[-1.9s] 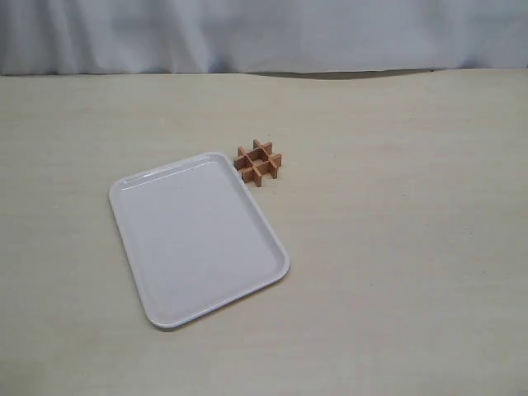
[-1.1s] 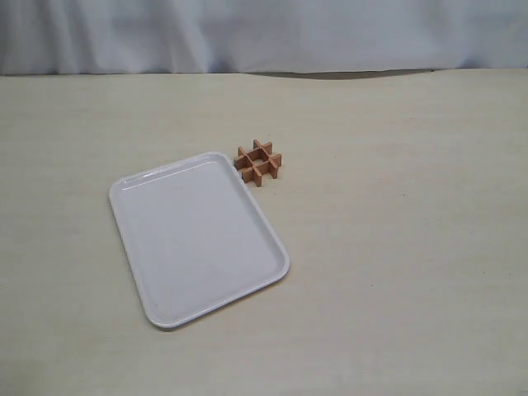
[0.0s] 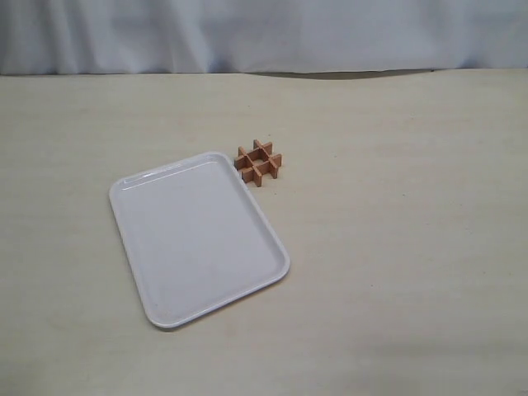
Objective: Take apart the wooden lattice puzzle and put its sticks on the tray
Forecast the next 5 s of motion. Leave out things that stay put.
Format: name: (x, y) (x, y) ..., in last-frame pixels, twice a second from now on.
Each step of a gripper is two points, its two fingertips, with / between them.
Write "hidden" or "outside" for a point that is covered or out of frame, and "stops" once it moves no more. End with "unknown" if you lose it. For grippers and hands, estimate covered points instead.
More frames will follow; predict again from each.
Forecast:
notched wooden stick: (266, 158) (266, 158) (266, 158) (266, 158) (266, 158) (266, 158) (266, 158) (266, 159) (261, 135) (195, 150) (169, 202)
robot's right gripper: outside (410, 158)/(414, 156) (273, 166)/(276, 165) (286, 147)/(292, 145) (272, 179)/(294, 169) (264, 172)/(284, 163) (270, 175)/(290, 166) (274, 174)/(278, 172) (266, 154)/(270, 152) (215, 158)/(218, 155) (159, 224)/(163, 220)

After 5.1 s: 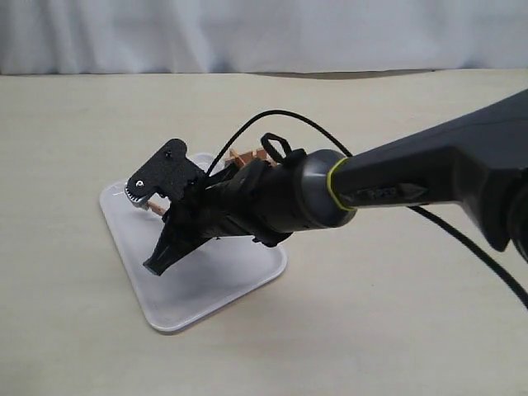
notched wooden stick: (243, 167) hidden (243, 167) (243, 167) (243, 167) (244, 166) (242, 152) (200, 159) (162, 212) (152, 249) (152, 249)
robot's right gripper: (168, 224)/(174, 217) (191, 158)/(227, 124) (264, 158)/(293, 143) (270, 146)/(294, 130) (253, 177)/(277, 164) (243, 184)/(263, 171) (248, 173)/(252, 171) (217, 146)/(221, 143) (162, 245)/(165, 241) (151, 261)/(173, 234) (222, 177)/(251, 155)

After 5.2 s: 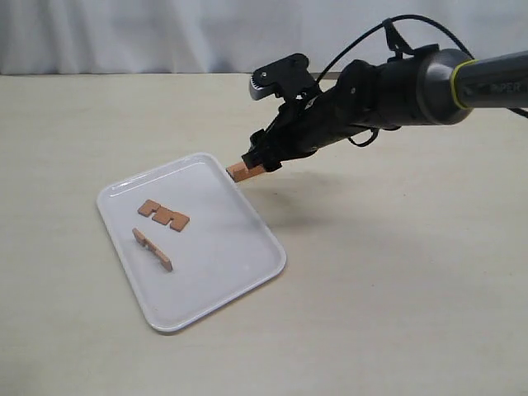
notched wooden stick: (252, 170) (252, 170) (252, 170) (255, 170) (235, 156) (207, 171) (190, 204) stops
robot's right gripper: (251, 159)/(286, 140) (260, 155)/(284, 122) (258, 180)/(260, 140) (259, 182)/(258, 163) (246, 159)/(246, 155) (186, 187)/(188, 184) (179, 208)/(195, 192) (166, 133)/(202, 106) (248, 132)/(275, 107) (237, 162)/(253, 137) (244, 168)/(258, 143)

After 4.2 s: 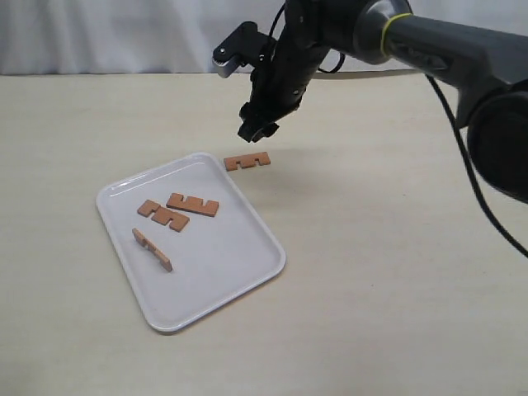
notched wooden stick: (247, 161) (247, 161) (247, 161) (249, 163) (249, 177) (209, 210) (233, 244) (235, 256) stops
robot's right gripper: (250, 138)/(271, 112) (237, 168)/(251, 142) (241, 170)/(256, 146) (244, 169)/(253, 155) (250, 160)/(258, 148) (185, 223)/(195, 208) (219, 253)/(230, 237) (211, 260)/(238, 229) (238, 210)/(243, 206) (376, 200)/(379, 200) (506, 126)/(511, 126)

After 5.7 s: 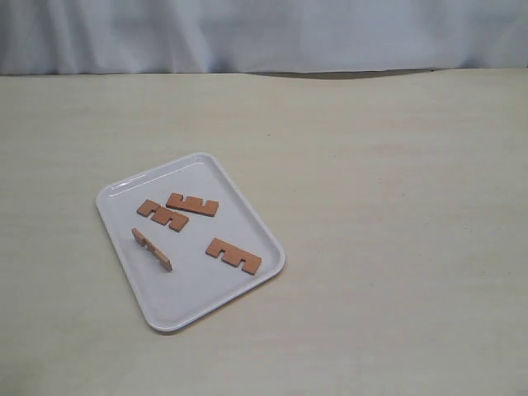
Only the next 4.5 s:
robot's right gripper: outside outside outside outside (517, 286)/(522, 284) outside outside stops

